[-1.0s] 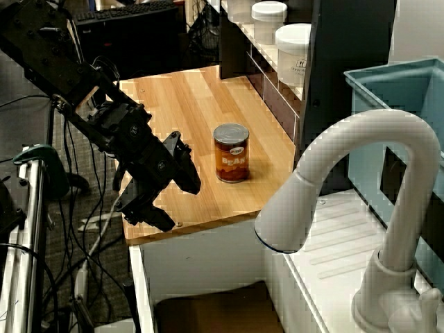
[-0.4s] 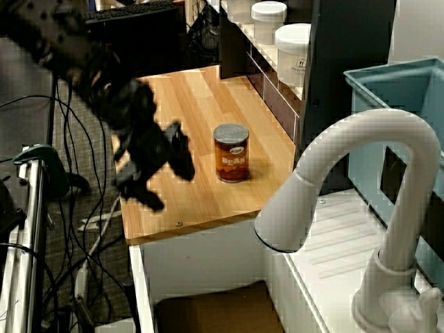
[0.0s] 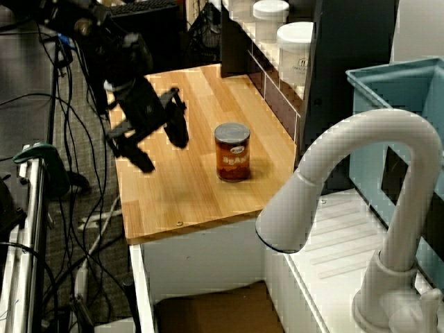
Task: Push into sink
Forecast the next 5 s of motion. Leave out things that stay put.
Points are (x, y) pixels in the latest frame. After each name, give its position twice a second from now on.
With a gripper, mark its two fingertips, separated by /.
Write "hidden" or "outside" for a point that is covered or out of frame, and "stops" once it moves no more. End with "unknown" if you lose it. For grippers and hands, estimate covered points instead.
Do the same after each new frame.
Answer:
orange bean can: (232, 153) (232, 153) (232, 153) (232, 153) (232, 155) (234, 159) (234, 168) (233, 178) (228, 186) (229, 210) (258, 301)
black robot gripper: (150, 171)/(182, 146) (168, 132)/(197, 111) (192, 125)/(219, 105) (204, 128)/(234, 111) (216, 135)/(250, 125) (223, 144)/(263, 140) (214, 156)/(255, 150) (209, 175)/(250, 167) (202, 184)/(245, 176) (195, 197)/(239, 188) (189, 230)/(234, 221)

